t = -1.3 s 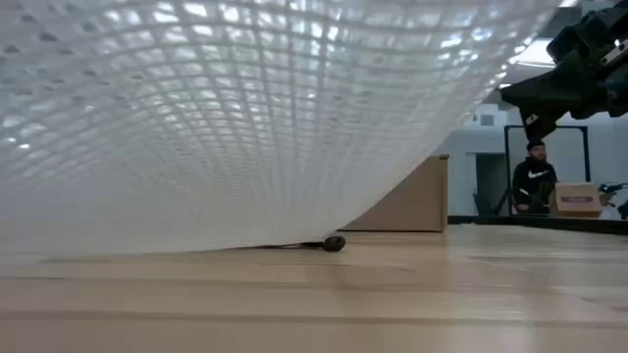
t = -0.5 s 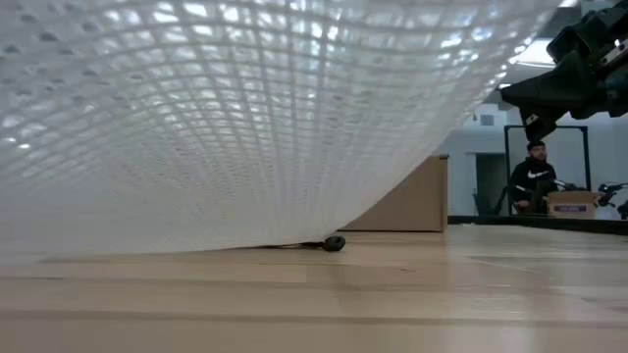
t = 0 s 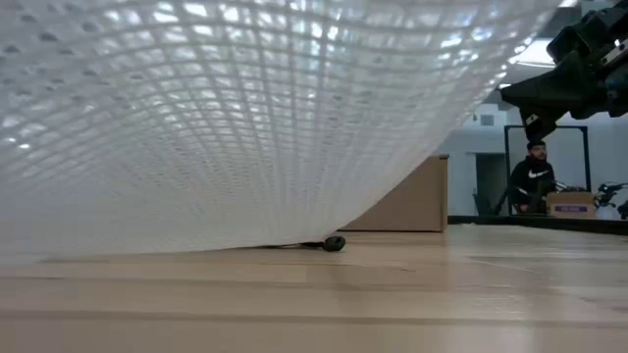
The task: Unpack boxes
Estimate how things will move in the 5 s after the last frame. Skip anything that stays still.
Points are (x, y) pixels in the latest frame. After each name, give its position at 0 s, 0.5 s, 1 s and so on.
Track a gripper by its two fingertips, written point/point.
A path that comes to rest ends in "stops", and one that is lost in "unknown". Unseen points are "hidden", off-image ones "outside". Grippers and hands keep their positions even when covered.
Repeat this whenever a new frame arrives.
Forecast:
right gripper: (531, 139)/(500, 92) (531, 139)/(500, 92) (531, 139)/(500, 92) (531, 139)/(500, 92) (530, 127)/(501, 82) (528, 80)/(505, 39) outside outside outside outside outside

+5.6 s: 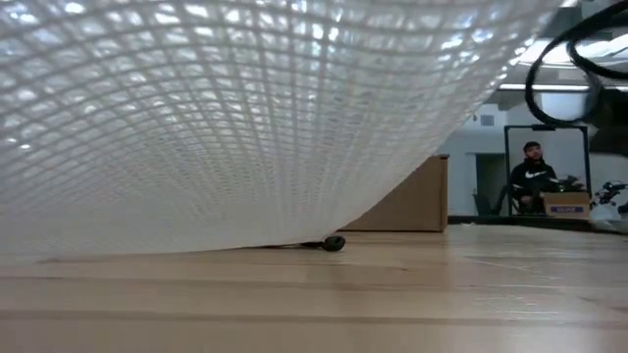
crumpled packing paper: (618, 226) (540, 145) (484, 97) (488, 96) (480, 99) hidden hidden hidden hidden hidden hidden

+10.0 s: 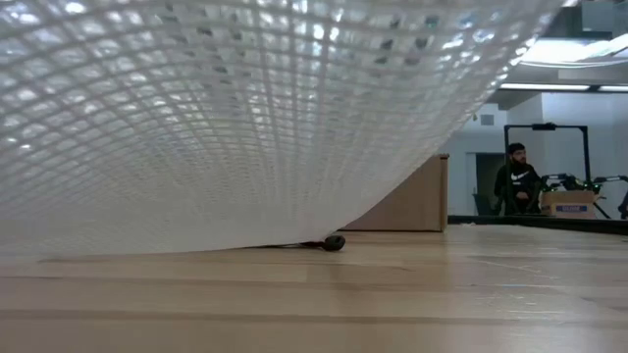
brown cardboard box: (336, 193) (347, 193) (359, 192) stops

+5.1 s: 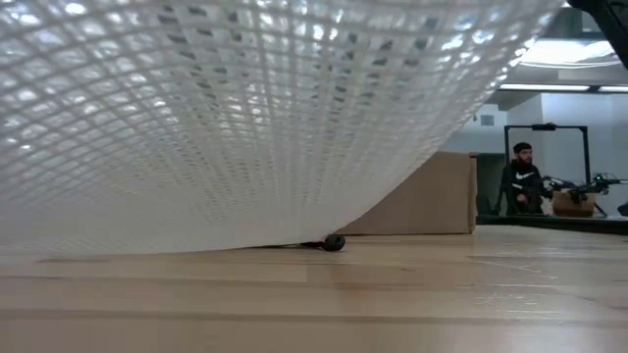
brown cardboard box: (359, 192) (355, 192) (344, 192) (329, 192) (322, 192) (321, 184) (323, 179) (326, 193) stops

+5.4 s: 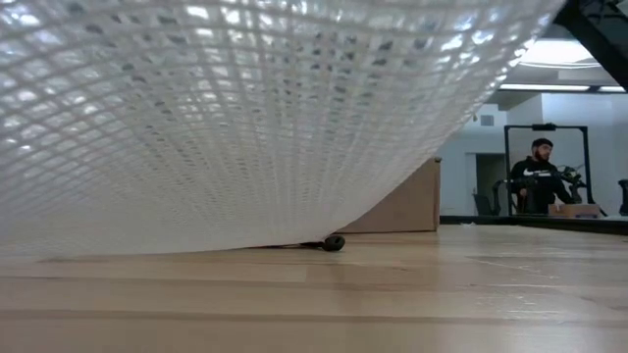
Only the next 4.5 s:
brown cardboard box: (328, 193) (329, 193) (336, 194) (356, 194) (381, 194) (382, 194) (380, 194) (373, 194) (365, 193) (365, 193)

